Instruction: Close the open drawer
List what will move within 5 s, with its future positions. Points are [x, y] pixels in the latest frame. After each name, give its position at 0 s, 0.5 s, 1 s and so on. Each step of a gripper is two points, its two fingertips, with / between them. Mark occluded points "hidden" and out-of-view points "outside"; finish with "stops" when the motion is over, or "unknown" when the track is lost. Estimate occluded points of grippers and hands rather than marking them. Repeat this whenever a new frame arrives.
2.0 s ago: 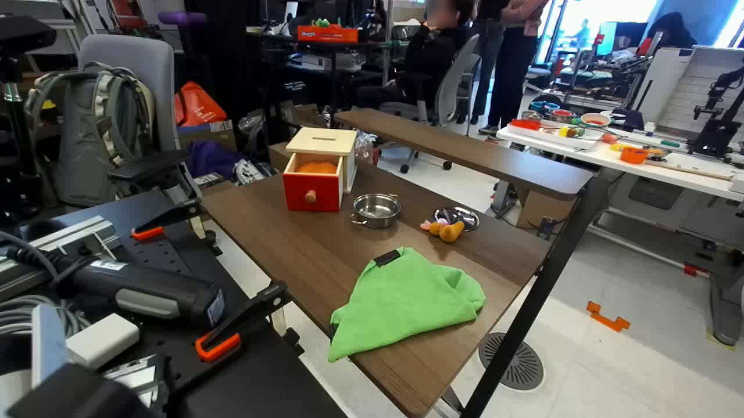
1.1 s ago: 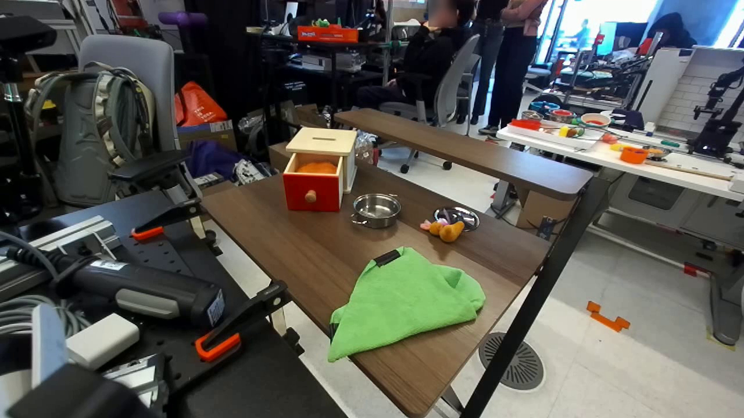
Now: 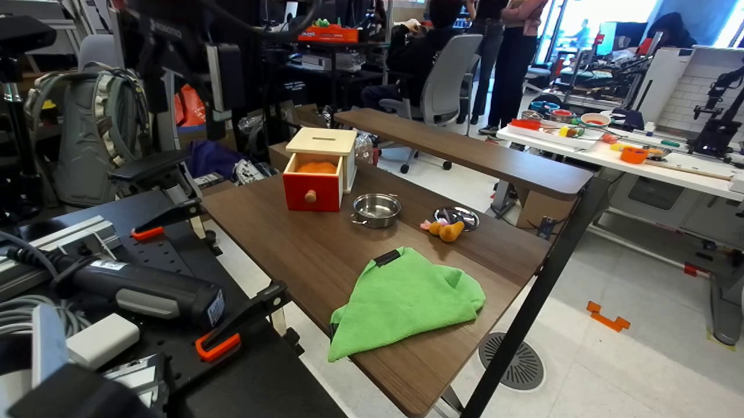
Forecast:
gripper: [215, 136]/[161, 112] [283, 203]/[230, 190] [324, 225]/[277, 218] [328, 230]/[282, 222] [322, 227]/[276, 220] [328, 218]/[284, 214] [330, 220]/[287, 216] [335, 206]/[294, 203] [328, 210]/[300, 208] [316, 211]/[310, 211] [316, 211]/[311, 211]

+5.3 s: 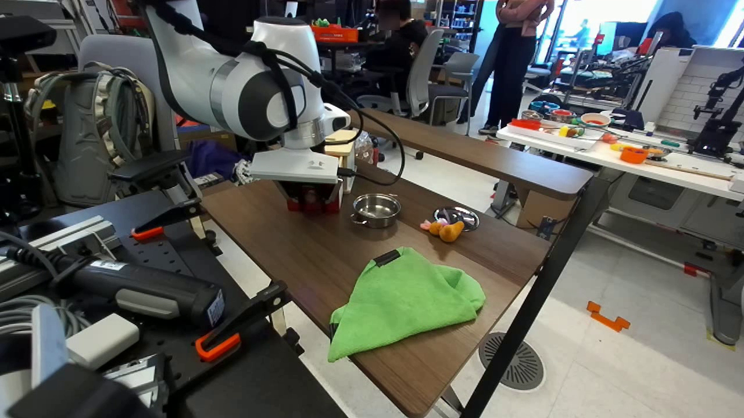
gripper: [324, 209]/[305, 208] [330, 203]/[301, 202] [317, 206]/[308, 205] [316, 206]/[312, 206] [317, 208]/[313, 208] [318, 208]/[314, 207] [318, 204]/[314, 204] [316, 190]/[313, 190] [317, 187]/[313, 187] [316, 198]/[312, 198] [315, 197]/[311, 197]

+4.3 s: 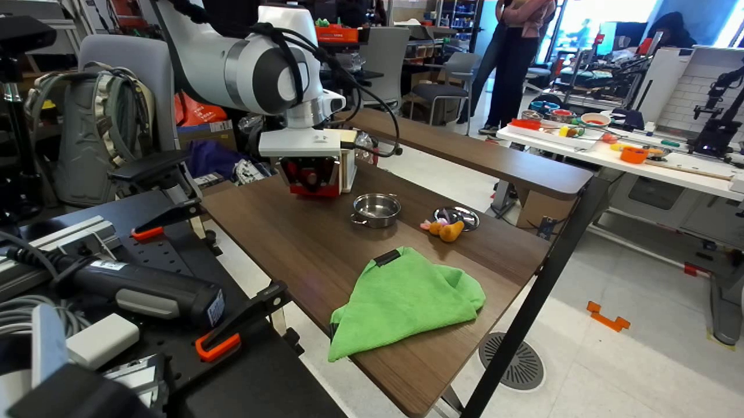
gripper: [316, 192]/[313, 192] [314, 199]/[310, 199] [316, 196]/[312, 196] [321, 195]/[317, 195] [323, 195]/[319, 195] [325, 194]/[321, 194] [325, 191]/[322, 191] [322, 194]/[318, 194] [315, 188]/[311, 189] [310, 163]/[285, 166] [294, 164]/[251, 167]

